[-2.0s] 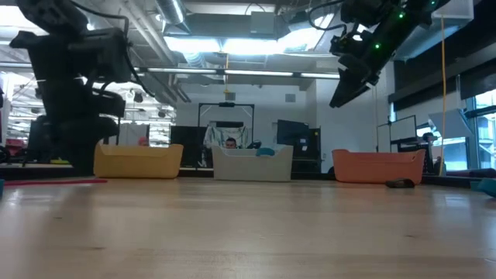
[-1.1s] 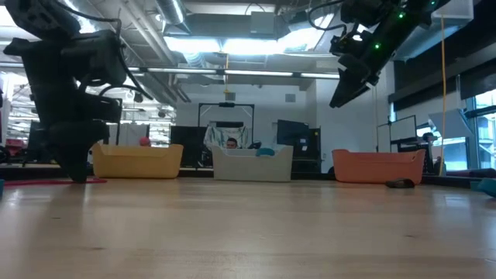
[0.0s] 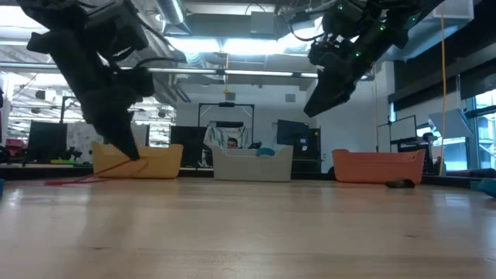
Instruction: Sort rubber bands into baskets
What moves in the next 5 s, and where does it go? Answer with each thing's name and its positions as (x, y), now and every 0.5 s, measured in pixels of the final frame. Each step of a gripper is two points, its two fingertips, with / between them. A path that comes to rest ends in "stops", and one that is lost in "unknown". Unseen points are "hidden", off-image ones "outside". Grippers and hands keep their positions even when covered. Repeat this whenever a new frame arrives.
thin red rubber band: (97, 174) (155, 159) (200, 137) (213, 115) (214, 102) (220, 102) (237, 104) (281, 94) (328, 85) (357, 95) (364, 126)
robot's left gripper: (137, 159)/(137, 159) (176, 131)/(176, 131) (204, 97)/(204, 97) (217, 70)/(217, 70) (221, 64)/(221, 63) (220, 65)/(220, 65) (214, 82)/(215, 78) (188, 120)/(188, 116) stops
robot's right gripper: (305, 111)/(309, 115) (264, 111)/(263, 117) (223, 115)/(226, 122) (212, 95)/(216, 106) (198, 79)/(203, 91) (194, 103)/(194, 104) (210, 98)/(210, 98) (251, 94)/(251, 94) (311, 75)/(311, 75) (341, 102)/(342, 102) (353, 129)/(353, 129)

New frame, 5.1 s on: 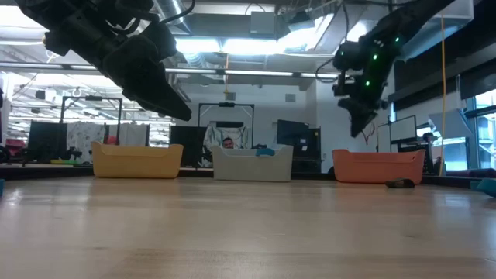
thin red rubber band: (366, 133) (370, 149) hidden hidden hidden hidden hidden hidden hidden hidden hidden
short black rubber band: (400, 184) (400, 184) (400, 184) (400, 184) (400, 183) (397, 181) (367, 165) (306, 130) (279, 100) (278, 98) (267, 97)
robot's left gripper: (190, 118)/(189, 115) (189, 118)/(189, 115) (189, 118)/(189, 115) (189, 118)/(189, 115) (190, 119)/(189, 115) (190, 118)/(190, 114) (212, 104)/(213, 100) (237, 102)/(240, 97) (272, 92)/(278, 88) (274, 93)/(276, 93) (272, 93)/(273, 93)
robot's right gripper: (354, 136)/(354, 136) (360, 153)/(363, 151) (378, 153)/(384, 152) (383, 147)/(383, 146) (402, 178)/(397, 174) (403, 184)/(401, 183) (369, 176)/(369, 176) (298, 135)/(298, 135) (275, 104)/(275, 104) stops

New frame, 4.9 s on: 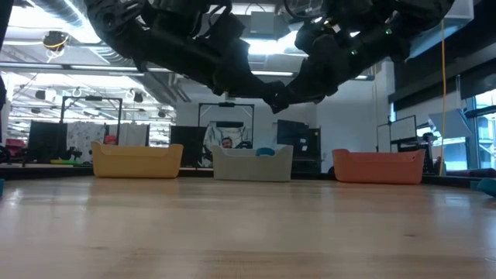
short black rubber band: (275, 98) (234, 97) (185, 115) (158, 126) (152, 139) (156, 148) (156, 155) stops
robot's left gripper: (274, 95)/(274, 94) (238, 92)/(238, 92) (179, 112)/(180, 112) (162, 122)/(163, 123) (148, 135)/(155, 138) (150, 139)/(157, 140) (151, 138)/(158, 139) (187, 109)/(189, 107) (202, 77)/(198, 72) (151, 78)/(134, 68) (21, 143)/(2, 141)
robot's right gripper: (275, 102)/(275, 103) (318, 95)/(315, 103) (322, 145)/(320, 150) (316, 150)/(314, 153) (315, 149)/(313, 153) (315, 149)/(313, 152) (314, 148)/(312, 152) (313, 148)/(312, 151) (313, 148)/(312, 151) (313, 147)/(311, 150) (303, 134)/(300, 136)

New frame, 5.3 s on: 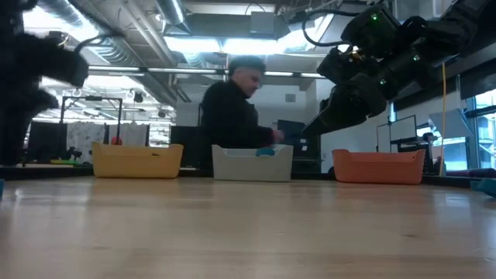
blue rubber band: (1, 188) (9, 183) (53, 165) (121, 138) (189, 110) (214, 95) (219, 88) (217, 91) (229, 100) (250, 109) (272, 117)
robot's left gripper: (5, 165)/outside outside (112, 144)/(112, 144) (201, 88)/(201, 88) (225, 68)/(225, 68) (232, 49)/(232, 49) (232, 49)/(233, 49) (232, 51)/(232, 50) (208, 68)/(208, 66) (166, 113)/(165, 112) (170, 113)/(170, 112)
robot's right gripper: (303, 135)/(300, 137) (303, 135)/(301, 137) (303, 135)/(301, 137) (290, 117)/(291, 125) (248, 85)/(246, 105) (213, 65)/(211, 87) (211, 62)/(208, 73) (209, 70)/(209, 71) (217, 87)/(217, 87) (249, 84)/(249, 84) (264, 111)/(264, 111)

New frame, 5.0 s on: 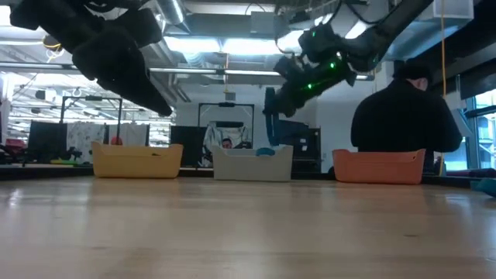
blue rubber band: (272, 117) (277, 139) hidden hidden hidden hidden hidden hidden hidden hidden hidden
blue rubber band: hidden hidden hidden hidden hidden hidden hidden hidden hidden (140, 147) (181, 133)
long blue rubber band: hidden hidden hidden hidden hidden hidden hidden hidden hidden (50, 179) (62, 184)
robot's left gripper: (170, 113)/(170, 112) (175, 112)/(175, 111) (175, 112)/(175, 111) (163, 110)/(159, 106) (89, 130)/(71, 120) (17, 166)/outside outside (7, 196)/outside (120, 153)/(119, 153) (211, 96)/(211, 96) (227, 78)/(227, 78)
robot's right gripper: (264, 111)/(264, 111) (275, 141)/(277, 141) (281, 132)/(285, 131) (293, 145)/(292, 146) (289, 140)/(283, 143) (281, 134)/(277, 137) (280, 133)/(276, 136) (278, 133)/(275, 136) (275, 132)/(272, 134) (275, 131)/(271, 133) (254, 114)/(246, 126)

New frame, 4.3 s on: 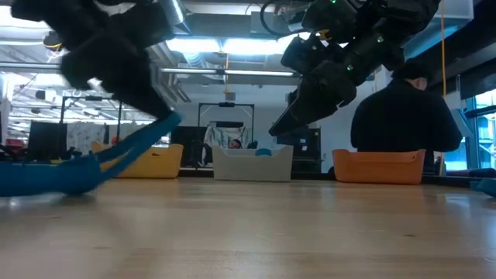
blue rubber band: (124, 152) (165, 139) (206, 125) (233, 110) (238, 103) (237, 103) (242, 103) (250, 106) (255, 124) (259, 142) (261, 153)
long blue rubber band: (45, 177) (57, 182) (69, 187) (74, 188) stops
robot's left gripper: (178, 123)/(177, 123) (227, 78)/(227, 78) (235, 71)/(235, 71) (252, 61)/(252, 61) (253, 59)/(253, 59) (252, 60)/(253, 59) (223, 72)/(221, 67) (208, 85)/(206, 79) (205, 85)/(205, 81) (206, 87)/(206, 84) (207, 89)/(207, 85)
robot's right gripper: (275, 132)/(272, 134) (267, 119)/(262, 127) (228, 102)/(224, 116) (225, 95)/(219, 110) (224, 84)/(218, 93) (222, 95)/(222, 96) (222, 101)/(221, 102) (237, 97)/(237, 97) (250, 95)/(250, 95) (264, 115)/(265, 115) (272, 120)/(280, 118)

